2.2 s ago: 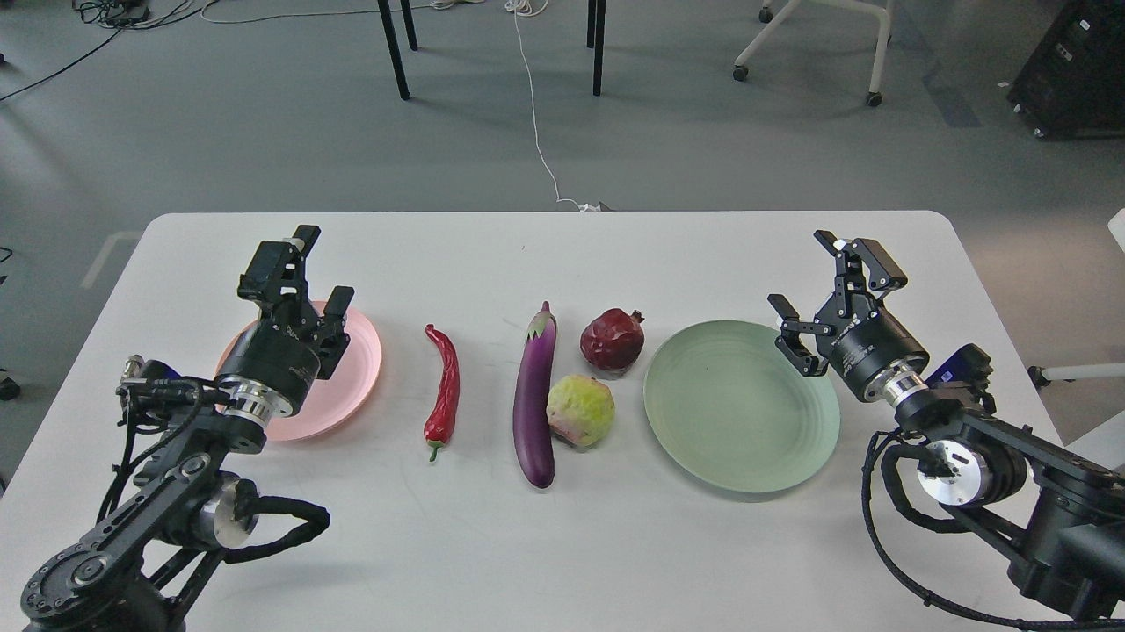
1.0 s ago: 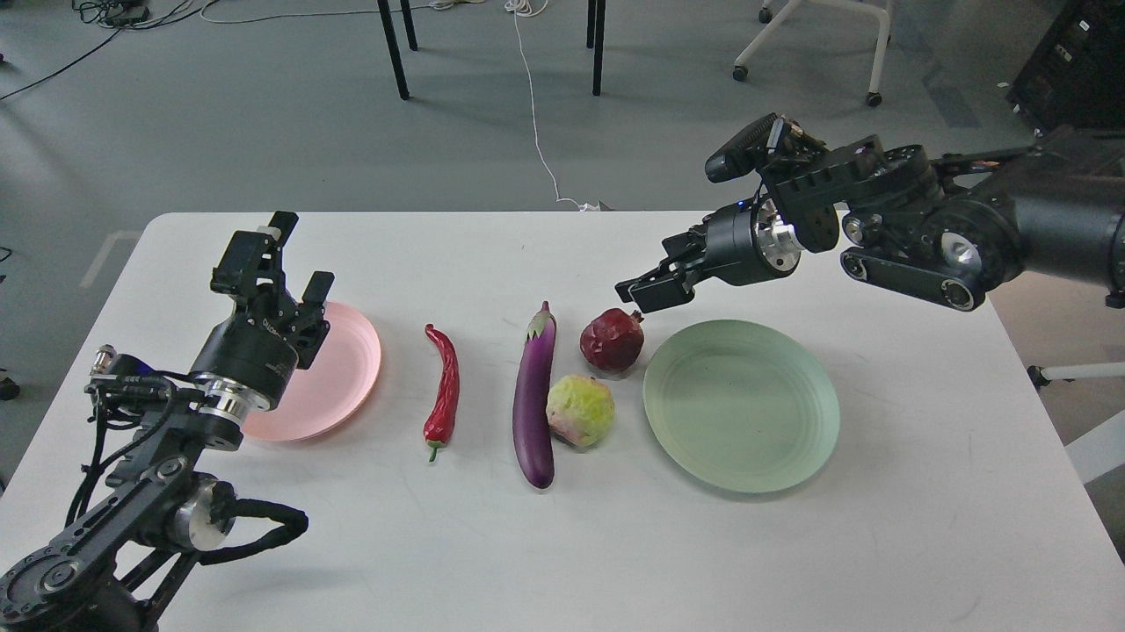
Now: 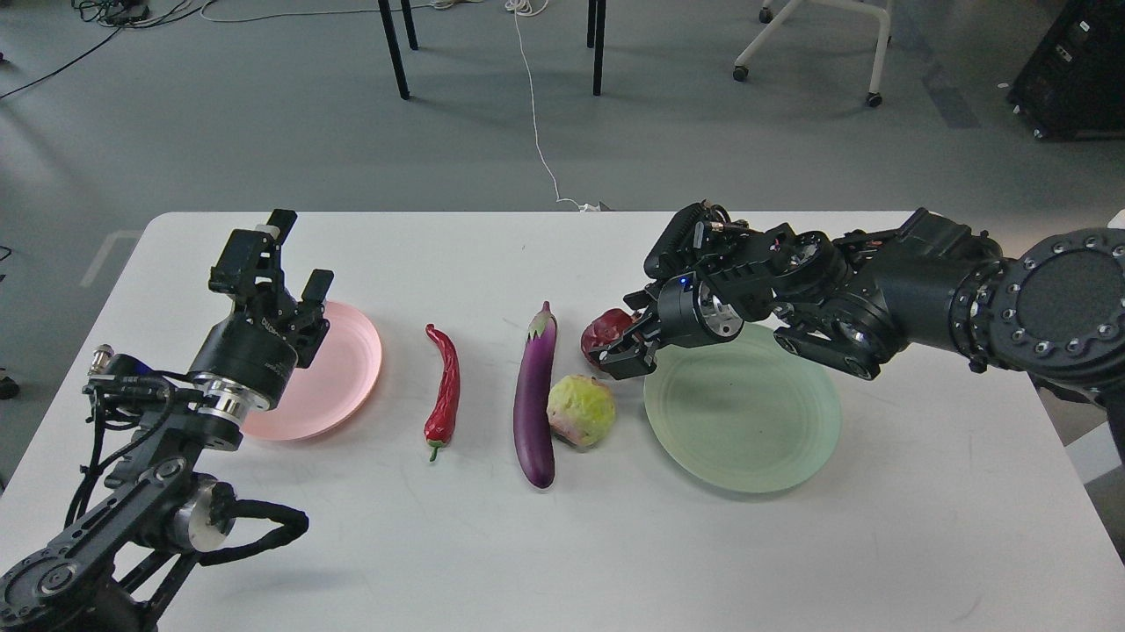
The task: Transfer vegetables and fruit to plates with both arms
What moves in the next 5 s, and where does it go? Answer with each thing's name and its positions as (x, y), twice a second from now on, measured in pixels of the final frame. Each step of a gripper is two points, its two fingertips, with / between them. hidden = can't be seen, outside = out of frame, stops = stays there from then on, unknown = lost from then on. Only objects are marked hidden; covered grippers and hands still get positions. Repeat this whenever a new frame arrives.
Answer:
dark red pomegranate: (612, 339) (612, 337) (698, 328) (793, 337) (776, 396) (759, 445) stops
yellow-green round fruit: (580, 411) (580, 411) (580, 411) (580, 411) (580, 411) (580, 411) (580, 411) (581, 399) (636, 363) (748, 335) (794, 379)
robot's right gripper: (597, 357)/(627, 310) (606, 343)/(621, 320) (661, 277)/(679, 253) (788, 345)/(811, 318) (765, 352)/(802, 305) (573, 380)/(607, 327) (570, 410)/(598, 360) (578, 402)/(592, 380) (600, 346)/(614, 323) (748, 358)/(776, 311) (680, 331)/(716, 280)

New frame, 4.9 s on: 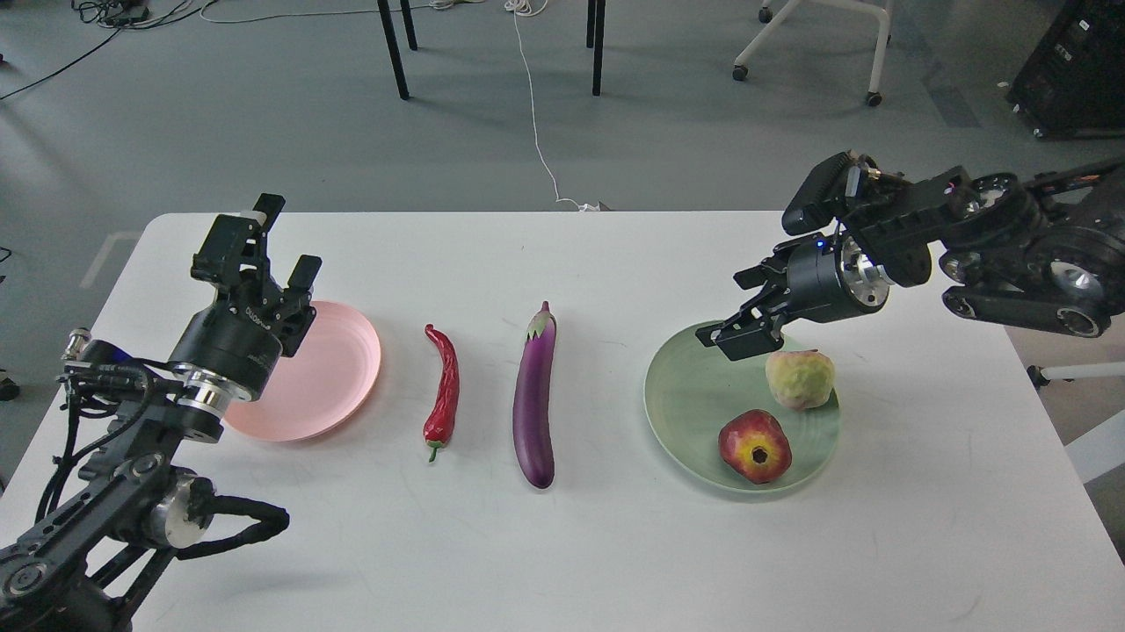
yellow-green round fruit: (800, 377) (768, 386) stops
red chili pepper: (445, 391) (445, 391) (445, 391) (445, 391) (446, 387) (448, 378) (450, 369) (311, 340) (298, 358) (290, 369) (290, 369)
robot's left gripper: (277, 199)/(318, 256) (218, 161)/(268, 217) (315, 189)/(328, 230) (487, 337)/(434, 317) (475, 378)/(417, 360) (464, 392)/(441, 386) (459, 387)/(454, 386) (340, 351)/(314, 344) (360, 348)/(302, 334) (572, 372)/(516, 350) (582, 404)/(526, 382)
robot's right gripper: (715, 346)/(749, 293) (522, 307)/(574, 280) (624, 199)/(645, 254) (778, 190)/(758, 259) (824, 205)/(795, 273) (824, 205)/(795, 273) (824, 204)/(795, 273) (819, 205)/(791, 273) (820, 203)/(792, 272) (830, 204)/(801, 272) (832, 203)/(803, 271)

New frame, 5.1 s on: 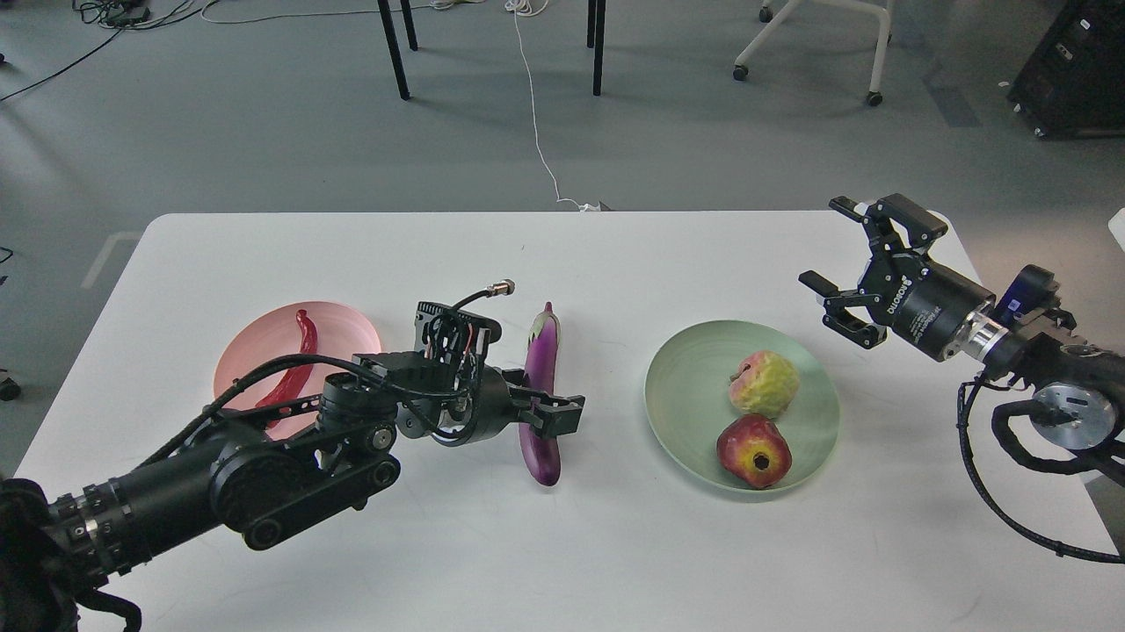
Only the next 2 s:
long purple eggplant: (540, 393) (532, 374) (470, 340) (307, 380) (289, 375)
robot's left gripper: (582, 407)/(526, 385) (550, 411)/(545, 409) (465, 332)/(458, 329) (333, 397)/(272, 378) (315, 312)/(256, 313)

